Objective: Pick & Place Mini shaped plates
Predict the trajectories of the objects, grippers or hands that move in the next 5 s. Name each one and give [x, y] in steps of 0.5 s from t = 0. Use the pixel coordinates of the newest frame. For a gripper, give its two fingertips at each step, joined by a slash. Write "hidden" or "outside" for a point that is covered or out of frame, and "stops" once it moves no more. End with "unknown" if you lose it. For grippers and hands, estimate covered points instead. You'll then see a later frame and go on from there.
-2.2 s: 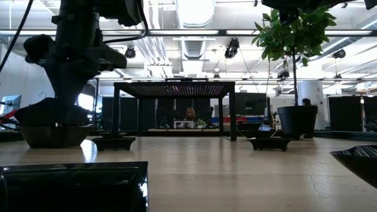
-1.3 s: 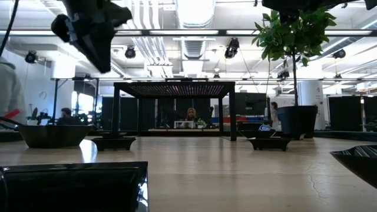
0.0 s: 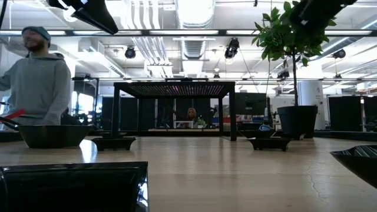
black octagonal bowl: hidden hidden hidden hidden hidden hidden hidden [347, 91] [308, 80] [270, 70] [235, 60]
robot's left gripper: [113, 30]/[116, 29] [113, 26]/[116, 25] [114, 25]/[116, 25] [114, 25]/[116, 25] [114, 25]/[116, 25] [114, 25]/[117, 25] [114, 26]/[116, 26] [115, 26]/[117, 25] [130, 18]/[132, 18] [151, 27]/[154, 27] [166, 30]/[167, 32]
robot's right gripper: [305, 17]/[305, 17] [359, 50]/[359, 50] outside outside outside outside outside [342, 91]/[342, 91] [288, 89]/[288, 89] [250, 69]/[250, 69] [240, 67]/[240, 67]

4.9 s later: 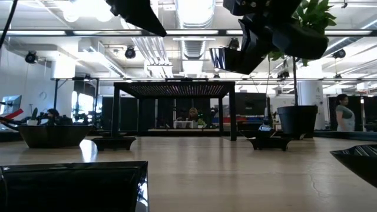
black octagonal bowl: [236, 61] [228, 59] [225, 58] [223, 59] [223, 62] [222, 64] [218, 62] [213, 62] [210, 65] [206, 68] [188, 79]
robot's left gripper: [162, 31]/[163, 33] [187, 21]/[186, 23] [194, 36]/[192, 39] [197, 49]/[194, 52] [198, 51]/[195, 53] [194, 55]/[191, 58] [192, 57]/[191, 58] [191, 58]/[191, 58] [190, 59]/[190, 59] [186, 63]/[186, 63] [169, 75]/[169, 75]
robot's right gripper: [241, 67]/[241, 67] [235, 67]/[235, 66] [230, 65]/[230, 65] [230, 67]/[230, 67] [232, 71]/[232, 71] [231, 71]/[231, 71] [230, 69]/[230, 69] [229, 63]/[229, 63] [229, 65]/[228, 64] [234, 67]/[224, 60] [235, 48]/[228, 44]

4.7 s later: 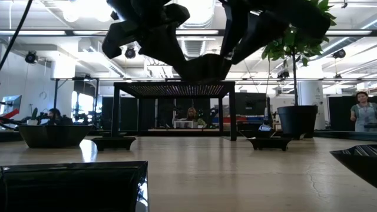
black octagonal bowl: [204, 69] [177, 86] [131, 82] [102, 96] [73, 110] [57, 119] [59, 119] [62, 118] [60, 126] [58, 134] [58, 134]
robot's left gripper: [181, 67]/[181, 67] [152, 79]/[152, 79] [106, 70]/[106, 70] [59, 74]/[59, 74] [36, 91]/[36, 91] [28, 105]/[28, 105] [30, 105]/[30, 105] [33, 104]/[33, 104] [35, 104]/[32, 104] [48, 92]/[40, 94] [89, 55]/[85, 57]
robot's right gripper: [233, 62]/[224, 56] [239, 35]/[231, 33] [242, 24]/[234, 24] [242, 25]/[234, 24] [242, 25]/[234, 24] [241, 24]/[234, 24] [241, 24]/[234, 24] [240, 24]/[234, 24] [239, 23]/[233, 23] [238, 22]/[232, 23] [247, 33]/[242, 33]

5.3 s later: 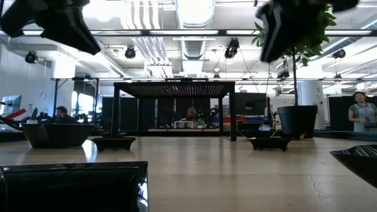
small black square dish: [291, 135] [291, 135] [291, 135] [291, 135] [291, 135] [291, 135] [291, 135] [290, 134] [288, 132] [283, 124] [280, 114]
robot's left gripper: [99, 47]/[97, 48] [105, 37]/[105, 39] stops
robot's right gripper: [268, 64]/[264, 63] [290, 103]/[292, 101] [295, 114]/[299, 112] [285, 126]/[288, 125] [289, 137]/[292, 134] [290, 137]/[292, 135] [291, 137]/[292, 136] [290, 136]/[290, 136] [288, 130]/[288, 130] [282, 118]/[282, 118] [274, 103]/[274, 103]

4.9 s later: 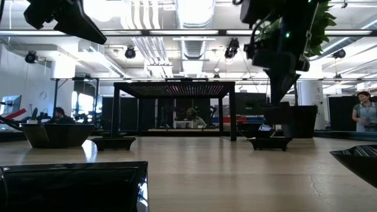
small black square dish: [277, 110] [293, 131] [292, 137] [291, 139] [291, 139] [291, 139] [284, 130] [278, 121] [274, 110] [271, 100] [270, 105]
robot's left gripper: [104, 37]/[104, 38] [104, 37]/[104, 39] [104, 37]/[104, 39] [104, 37]/[104, 39] [104, 37]/[104, 39] [104, 37]/[104, 39] [104, 37]/[104, 39] [104, 37]/[104, 39] [104, 37]/[104, 39] [108, 29]/[108, 30] [111, 24]/[111, 26]
robot's right gripper: [274, 105]/[274, 105] [290, 123]/[290, 123] [292, 139]/[292, 139] [288, 139]/[289, 137] [293, 138]/[294, 136] [296, 146]/[297, 144] [295, 138]/[295, 138] [276, 110]/[276, 110] [275, 97]/[275, 97] [277, 98]/[277, 98] [274, 112]/[274, 112]

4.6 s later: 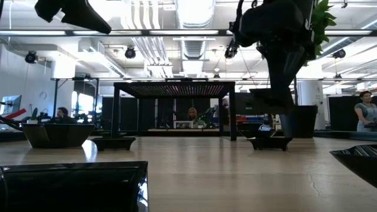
small black square dish: [270, 98] [270, 106] [269, 115] [269, 123] [269, 128] [270, 138] stops
robot's left gripper: [109, 27]/[109, 28] [111, 25]/[111, 26] [116, 19]/[116, 19] stops
robot's right gripper: [277, 98]/[277, 98] [275, 113]/[275, 113] [274, 125]/[275, 125] [275, 127]/[275, 127] [275, 127]/[276, 127] [274, 127]/[277, 125] [227, 93]/[228, 94] [175, 85]/[176, 85] [143, 118]/[144, 116] [132, 130]/[133, 127] [123, 142]/[124, 138]

